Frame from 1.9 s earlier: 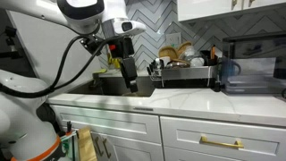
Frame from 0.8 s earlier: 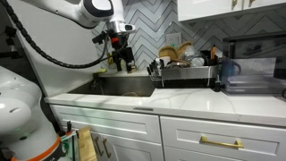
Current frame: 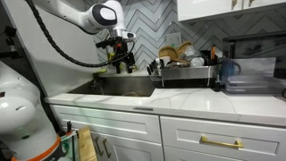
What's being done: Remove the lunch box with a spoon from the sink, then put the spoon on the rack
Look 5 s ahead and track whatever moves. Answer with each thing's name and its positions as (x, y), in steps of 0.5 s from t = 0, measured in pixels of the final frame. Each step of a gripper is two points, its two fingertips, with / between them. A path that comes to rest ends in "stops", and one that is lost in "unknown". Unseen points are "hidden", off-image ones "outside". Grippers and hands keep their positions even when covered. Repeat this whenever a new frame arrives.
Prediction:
gripper: (131, 73)/(120, 74) (131, 82)/(120, 83) (132, 86)/(121, 86) (134, 94)/(123, 94) (136, 99)/(125, 100) (138, 101)/(128, 103) (139, 104)/(132, 105) (137, 103)/(136, 104) (137, 101)/(136, 101) (135, 93)/(134, 93) (133, 85)/(132, 85)

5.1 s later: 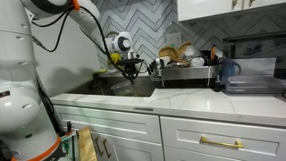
clear plastic lunch box: (123, 89) (123, 89) (120, 86) (115, 76) (117, 70) (124, 67) (141, 60) (148, 56) (162, 51) (170, 53) (172, 55)
green plastic spoon: (125, 94) (125, 94) (123, 90) (119, 80) (123, 75) (132, 73) (151, 66) (158, 61) (170, 59) (162, 91) (156, 94)
gripper: (133, 84)/(132, 84) (133, 85)/(132, 85) (131, 82)/(130, 82) (126, 70)/(125, 70) (128, 61)/(127, 61) (135, 56)/(134, 57) (151, 42)/(151, 44) (153, 40)/(153, 42) (164, 32)/(164, 34) (169, 36)/(169, 37) (171, 36)/(171, 38)

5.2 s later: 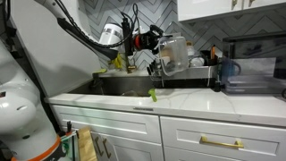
clear plastic lunch box: (173, 55) (177, 61) (180, 76) (180, 81) (181, 84) (181, 89) (188, 91) (195, 95) stops
gripper: (172, 36)/(172, 37) (176, 40)/(176, 41) (188, 55)/(188, 57) (189, 59)/(188, 60) (194, 66)/(193, 66) (193, 78)/(192, 78) (203, 82)/(202, 82) (212, 84)/(204, 85) (202, 72)/(186, 74) (175, 80)/(159, 81) (164, 87)/(148, 88)

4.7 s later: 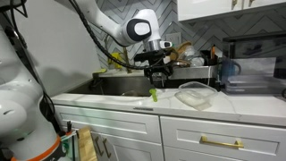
green plastic spoon: (154, 94) (154, 94) (154, 94) (154, 94) (154, 94) (156, 91) (160, 82) (171, 70) (182, 57) (191, 47) (196, 44)
gripper: (168, 83)/(153, 84) (164, 87)/(148, 88) (163, 90)/(148, 90) (159, 94)/(147, 94) (157, 95)/(151, 95) (158, 94)/(154, 94) (160, 85)/(156, 86) (161, 82)/(158, 83) (184, 60)/(180, 62) (193, 50)/(188, 53) (196, 43)/(192, 46)

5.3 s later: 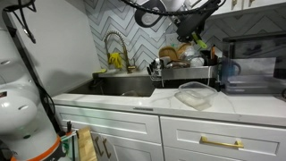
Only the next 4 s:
green plastic spoon: (199, 41) (205, 47) (208, 50) (209, 52) (209, 55) (209, 57) stops
gripper: (199, 40)/(196, 43) (205, 45)/(201, 48) (208, 48)/(204, 50) (208, 49)/(205, 51) (212, 46)/(202, 52) (216, 39)/(199, 49) (218, 37)/(198, 46) (193, 29)/(175, 34) (194, 27)/(176, 32)

